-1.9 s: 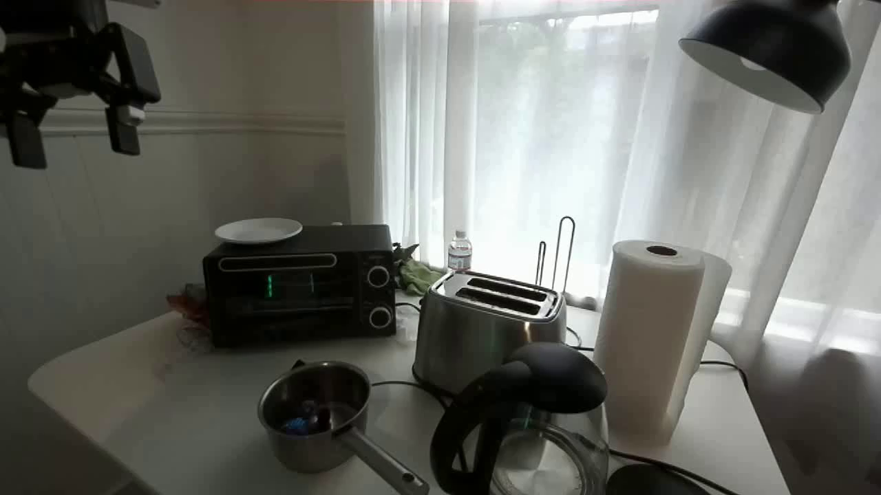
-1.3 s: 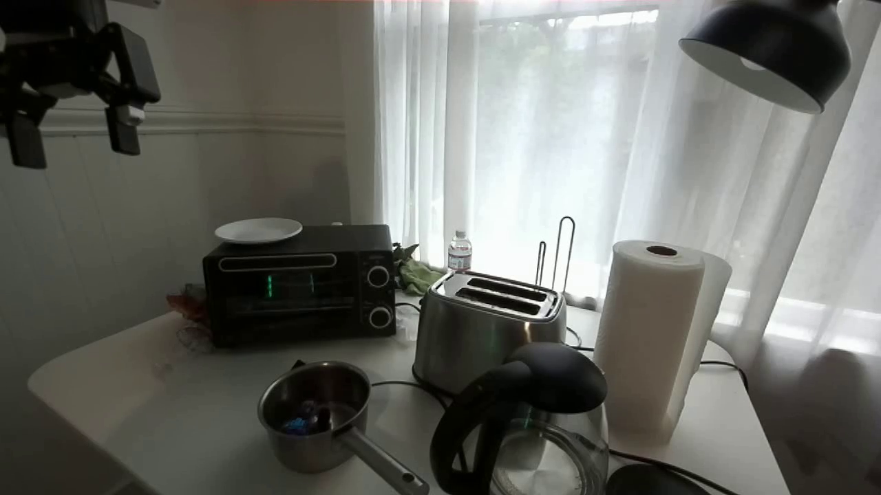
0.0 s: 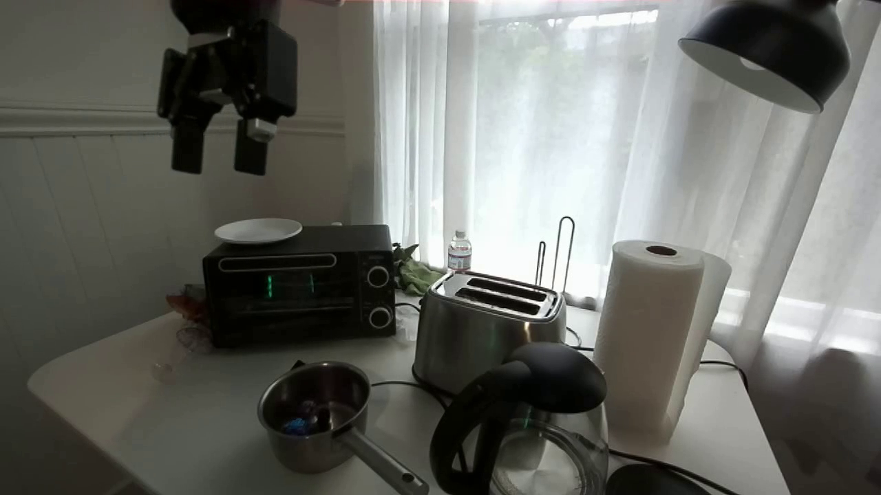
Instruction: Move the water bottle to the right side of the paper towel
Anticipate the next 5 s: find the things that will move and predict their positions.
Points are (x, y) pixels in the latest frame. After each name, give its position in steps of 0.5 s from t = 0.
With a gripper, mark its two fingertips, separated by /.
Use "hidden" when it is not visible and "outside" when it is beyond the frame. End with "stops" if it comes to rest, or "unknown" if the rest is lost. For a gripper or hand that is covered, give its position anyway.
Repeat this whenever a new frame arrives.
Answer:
gripper: (250, 171)/(193, 172) (369, 140)/(310, 144) (410, 126)/(357, 131) (434, 135)/(389, 137) (435, 132)/(390, 134) (435, 132)/(390, 135) (448, 151)/(404, 151) (457, 171)/(419, 170) (461, 184)/(425, 182) (465, 198)/(432, 196) (467, 203)/(434, 201)

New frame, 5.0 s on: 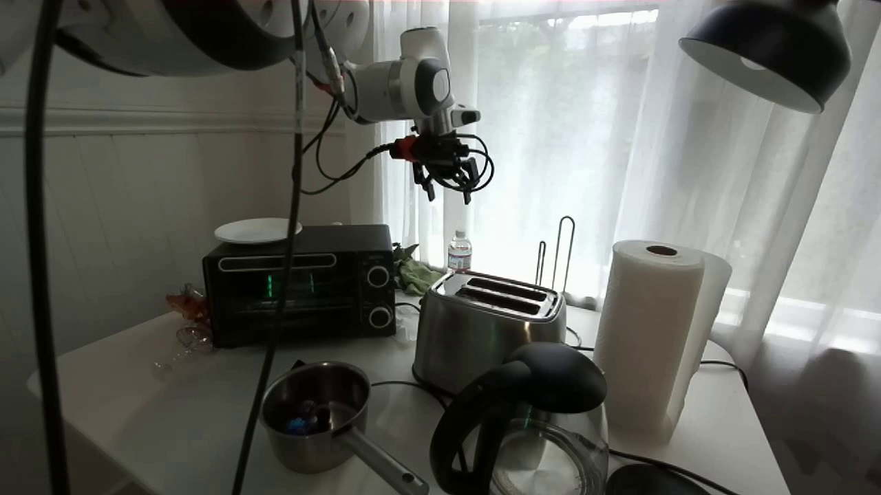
clear plastic water bottle: (458, 263) (458, 263) (458, 263) (458, 263) (464, 259) (471, 254) (478, 249) (486, 233) (493, 223) (503, 193) (550, 161)
gripper: (467, 203)/(434, 201) (468, 215)/(436, 212) (472, 231)/(441, 227) (473, 238)/(448, 234) (467, 237)/(457, 236) (469, 236)/(458, 235) (485, 219)/(475, 217) (499, 200)/(489, 197) (506, 186)/(497, 183) (517, 148)/(508, 146) (554, 88)/(548, 89)

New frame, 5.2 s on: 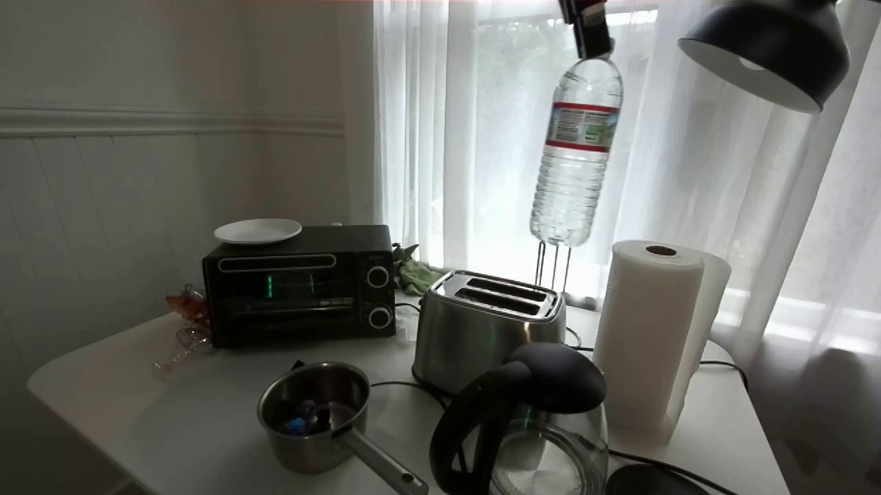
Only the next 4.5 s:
clear plastic water bottle: (577, 148) (776, 225) (811, 331) (737, 375) (730, 397) stops
gripper: (600, 55)/(595, 60) (866, 66)/(844, 77) (861, 240)/(852, 228) (748, 327)/(749, 314) (761, 363)/(762, 349) (778, 347)/(778, 313) (799, 266)/(765, 231) (703, 200)/(659, 171) (593, 211)/(552, 181) (579, 251)/(529, 221)

